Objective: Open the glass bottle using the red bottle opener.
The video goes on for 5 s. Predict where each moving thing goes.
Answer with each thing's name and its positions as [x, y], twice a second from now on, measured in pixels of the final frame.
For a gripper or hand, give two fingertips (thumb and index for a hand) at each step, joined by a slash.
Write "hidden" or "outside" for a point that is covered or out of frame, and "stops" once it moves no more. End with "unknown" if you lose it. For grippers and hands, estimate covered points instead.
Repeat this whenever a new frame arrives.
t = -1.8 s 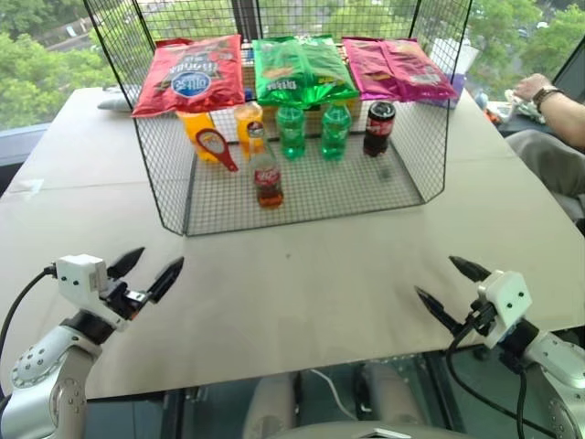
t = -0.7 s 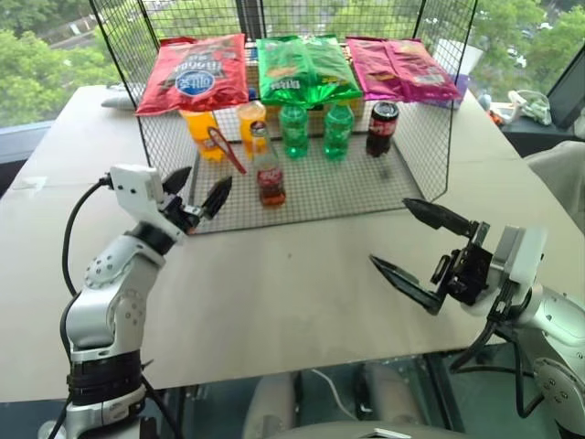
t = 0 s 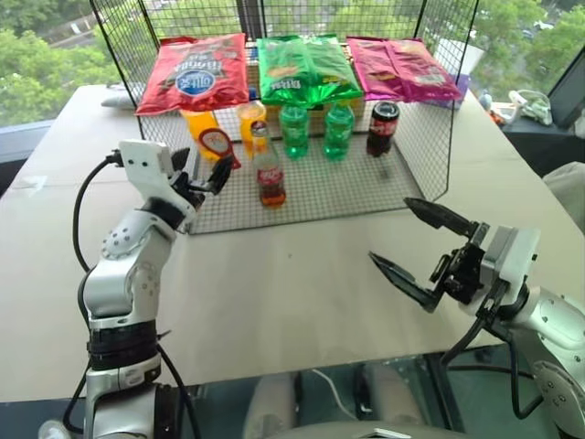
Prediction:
red bottle opener: [218, 146] [222, 146] [226, 145] [232, 170] [239, 194] [291, 198] [294, 203] [292, 210] [300, 203] [303, 202] [301, 208]
left gripper: [190, 147]/[233, 155] [207, 149]/[230, 153] [221, 150]/[228, 151] [225, 173]/[232, 175] [229, 196]/[236, 199] [281, 201]/[287, 206] [285, 208]/[292, 211] [282, 213]/[289, 217] [290, 207]/[296, 210] [294, 208]/[301, 211] [293, 210]/[299, 214]
right gripper: [368, 252]/[403, 198] [368, 252]/[403, 199] [367, 252]/[403, 200] [360, 246]/[391, 201] [352, 240]/[380, 201] [305, 232]/[320, 207] [299, 233]/[315, 216] [301, 242]/[311, 222] [302, 232]/[321, 215] [303, 226]/[322, 210] [306, 237]/[323, 219]

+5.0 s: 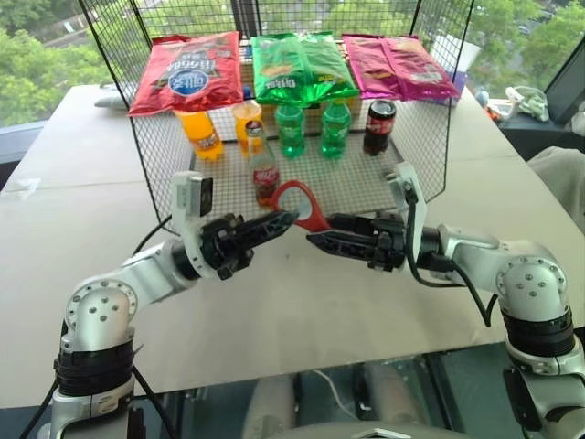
red bottle opener: [301, 208] [299, 214] [339, 205] [373, 202] [378, 198] [384, 192] [396, 185] [401, 180] [393, 182] [371, 191] [362, 194]
glass bottle: [263, 169] [263, 169] [265, 169] [268, 168] [269, 168] [278, 171] [312, 197] [338, 224] [341, 229] stops
bottle cap: [253, 126] [253, 126] [255, 126] [258, 126] [259, 125] [266, 126] [302, 151] [340, 185] [347, 192] stops
left gripper: [293, 210]/[299, 214] [292, 215]/[298, 219] [251, 186]/[274, 195] [223, 164]/[260, 177] [243, 158]/[277, 171] [265, 160]/[296, 172] [304, 185]/[331, 204] [333, 202]/[355, 234] [340, 204]/[356, 234] stops
right gripper: [306, 237]/[323, 219] [308, 235]/[317, 226] [348, 221]/[354, 213] [379, 211]/[384, 205] [384, 208]/[390, 202] [391, 204]/[398, 198] [403, 198]/[410, 192] [406, 194]/[414, 188] [399, 194]/[407, 188] [382, 201]/[389, 194] [374, 205]/[380, 197]

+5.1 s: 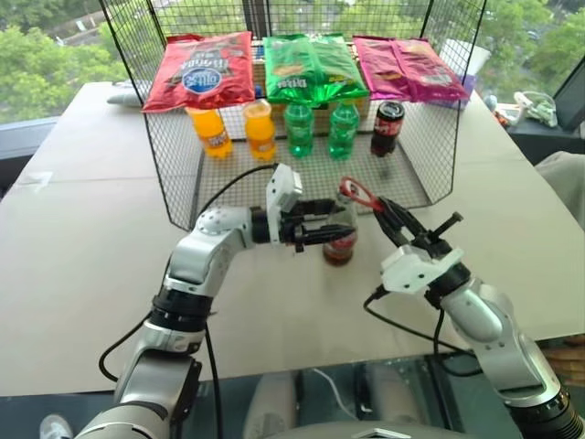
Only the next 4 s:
red bottle opener: [361, 194] [354, 193] [358, 194] [361, 194] [367, 183] [387, 159] [400, 220] [394, 258] [392, 259]
bottle cap: [347, 190] [343, 188] [346, 190] [348, 191] [347, 192] [278, 275] [262, 258] [262, 265] [255, 277]
left gripper: [344, 207]/[356, 230] [339, 205]/[353, 227] [341, 206]/[354, 229] [344, 208]/[355, 232] [344, 209]/[355, 232] [341, 208]/[355, 233] [338, 207]/[353, 232] [332, 205]/[350, 234] [331, 200]/[348, 240]
right gripper: [373, 206]/[379, 198] [366, 205]/[373, 197] [372, 204]/[378, 196] [378, 201]/[383, 192] [384, 188]/[388, 179] [399, 169]/[405, 161] [399, 234]/[412, 229] [381, 253]/[411, 245] [367, 228]/[405, 203]
human hand: [552, 341]/[541, 352] [560, 339]/[537, 352] [564, 339]/[541, 352] [567, 338]/[555, 351] outside outside outside outside outside

